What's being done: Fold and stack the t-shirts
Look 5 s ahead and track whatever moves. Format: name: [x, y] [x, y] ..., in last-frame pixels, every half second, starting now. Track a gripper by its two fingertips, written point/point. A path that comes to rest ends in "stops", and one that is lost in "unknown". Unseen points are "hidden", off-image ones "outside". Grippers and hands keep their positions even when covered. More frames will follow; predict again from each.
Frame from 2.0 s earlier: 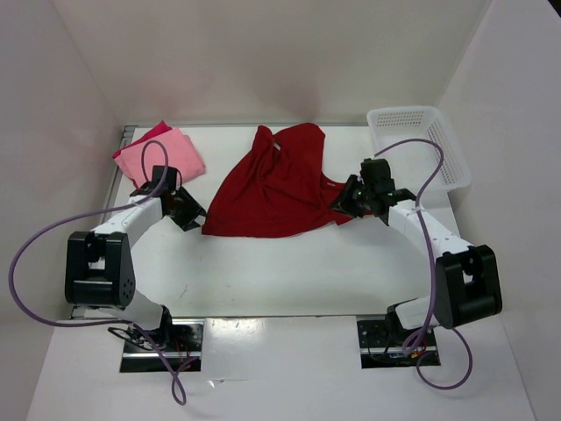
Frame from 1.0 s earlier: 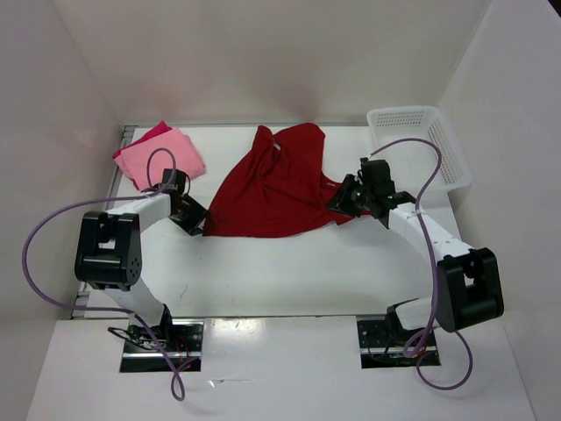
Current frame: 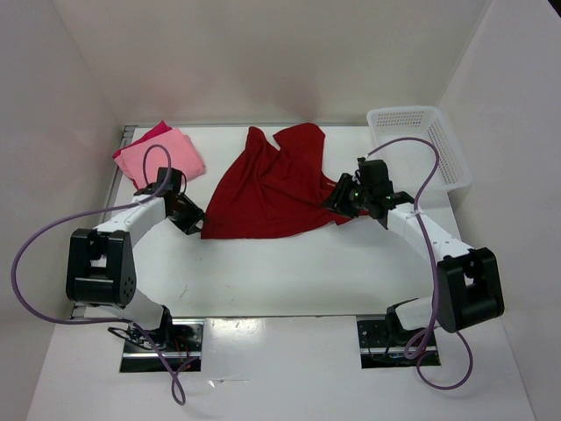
dark red t-shirt: [277, 190] [277, 190] [277, 190] [278, 189] [279, 185] [275, 189] [275, 189] [275, 188] [278, 195] [280, 204] [280, 200]
robot's left gripper: [201, 229]/[207, 222] [201, 234]/[206, 229] [203, 228]/[205, 226] [202, 222]/[202, 222] [189, 204]/[189, 204] [196, 218]/[196, 218] [199, 217]/[199, 217] [200, 213]/[200, 213] [189, 195]/[189, 195] [180, 198]/[180, 198] [178, 211]/[178, 211]
robot's right gripper: [322, 205]/[329, 209] [322, 203]/[329, 207] [321, 203]/[329, 207] [324, 204]/[328, 206] [321, 207]/[330, 210] [318, 203]/[327, 205] [315, 207]/[327, 209] [322, 208]/[322, 208] [336, 250]/[336, 250] [332, 239]/[342, 246] [327, 201]/[327, 201]

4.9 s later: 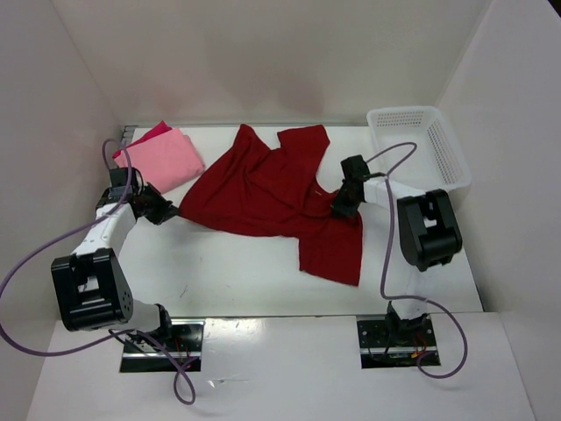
dark red t-shirt: [280, 201] [274, 196] [273, 195] [273, 195] [273, 195] [273, 195] [273, 195] [272, 195] [272, 195] [266, 198] [259, 202]
robot's left gripper: [179, 210]/[179, 210] [172, 214]/[172, 214] [164, 244]/[174, 228] [176, 219]/[179, 212] [179, 230]/[182, 223] [178, 227]/[181, 219] [180, 229]/[183, 220] [180, 223]/[181, 218] [178, 222]/[178, 222] [162, 210]/[162, 210] [153, 195]/[153, 195]
robot's right gripper: [333, 215]/[333, 215] [336, 201]/[344, 207] [360, 232]/[367, 241] [350, 235]/[356, 241] [340, 232]/[345, 238] [336, 235]/[341, 240] [335, 235]/[341, 240] [335, 237]/[340, 242] [335, 236]/[341, 242] [345, 236]/[352, 244] [338, 261]/[346, 268]

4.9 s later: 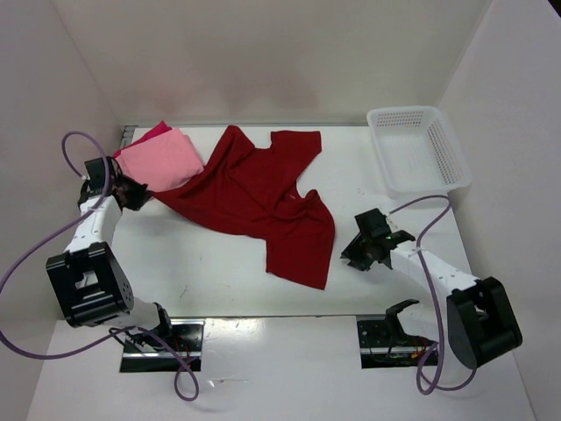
dark red t-shirt: [259, 202] [259, 202] [259, 202] [265, 201] [271, 201] [276, 193] [275, 124] [286, 123] [271, 181] [271, 177] [272, 172]
robot's left gripper: [151, 193]/[151, 193] [164, 201]/[164, 201] [168, 205]/[168, 205] [177, 163]/[177, 163] [85, 52]/[85, 52] [154, 133]/[154, 133] [139, 71]/[139, 71] [160, 137]/[160, 137] [174, 228]/[174, 228] [174, 218]/[174, 218] [176, 194]/[176, 194]
robot's right gripper: [342, 257]/[349, 263] [323, 278]/[331, 284] [321, 282]/[322, 283] [331, 169]/[331, 169] [474, 43]/[474, 43] [353, 62]/[353, 62] [406, 3]/[406, 3] [387, 114]/[387, 114] [365, 223]/[365, 223] [363, 224]/[363, 224] [362, 166]/[362, 166]

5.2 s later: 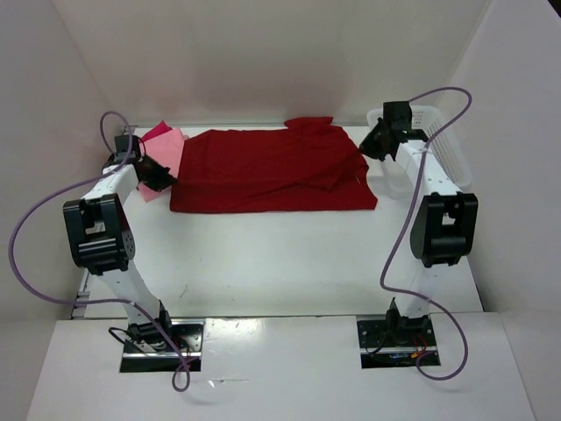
dark red t-shirt: [272, 170] [272, 169] [272, 169] [272, 169] [275, 179] [281, 198] [280, 214] stops
robot's left gripper: [176, 181]/[176, 181] [169, 186]/[176, 174] [177, 220]/[181, 212] [180, 209]/[180, 209] [183, 211]/[183, 211] [173, 235]/[173, 235] [168, 261]/[178, 240] [204, 221]/[204, 221] [231, 231]/[232, 231] [230, 234]/[231, 234] [230, 235]/[232, 235]
robot's right gripper: [362, 151]/[362, 151] [357, 150]/[365, 156] [360, 205]/[363, 207] [360, 208]/[366, 213] [362, 207]/[362, 207] [376, 229]/[376, 229] [376, 224]/[389, 237] [341, 229]/[345, 232] [330, 230]/[339, 236] [324, 234]/[324, 234] [301, 195]/[312, 203]

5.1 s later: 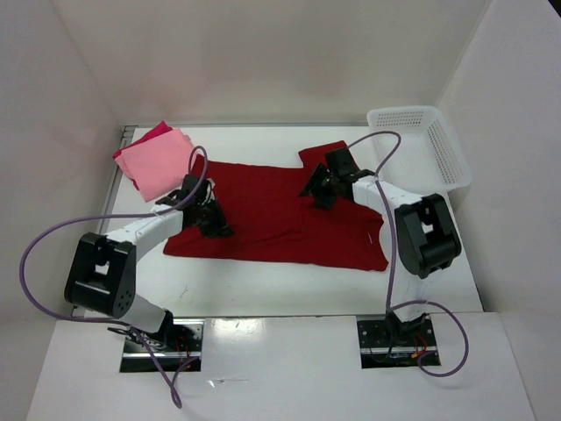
dark red t-shirt: [280, 214] [280, 214] [283, 219] [281, 228] [280, 233] stops
robot's left gripper: [231, 234]/[233, 233] [248, 244]/[249, 243] [247, 254]/[247, 253] [235, 281]/[240, 277] [208, 176]/[211, 174] [190, 178]/[197, 173] [189, 178]/[196, 174] [192, 174]/[192, 174] [192, 177]/[192, 177] [195, 179]/[195, 179] [197, 179]/[197, 179]
robot's right gripper: [299, 195]/[311, 204] [305, 216]/[308, 218] [312, 243]/[312, 243] [327, 262]/[328, 264] [305, 212]/[305, 212] [301, 217]/[301, 217] [300, 220]/[300, 220] [309, 190]/[315, 194] [338, 156]/[345, 160] [339, 154]/[348, 158] [337, 152]/[340, 154]

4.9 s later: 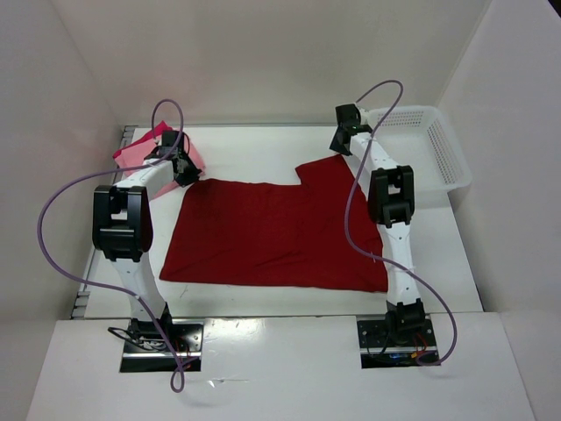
dark red t-shirt: [280, 233] [280, 233] [280, 233] [280, 233] [280, 233] [280, 233] [280, 233] [280, 233] [280, 236] [278, 244] [278, 247]
robot's left gripper: [197, 179]/[197, 179] [198, 179]/[198, 179] [198, 179]/[198, 179] [198, 178]/[198, 178] [199, 177]/[199, 177] [199, 177]/[199, 177] [200, 177]/[200, 177] [200, 176]/[200, 176] [187, 182]/[187, 182] [179, 205]/[179, 205] [176, 211]/[176, 211]
robot's right gripper: [336, 150]/[340, 152] [334, 152]/[346, 156] [336, 154]/[349, 157] [343, 151]/[352, 153] [342, 153]/[348, 155] [341, 154]/[353, 157] [347, 157]/[354, 159] [345, 159]/[345, 159] [356, 170]/[356, 170] [369, 213]/[369, 213] [368, 229]/[368, 229]

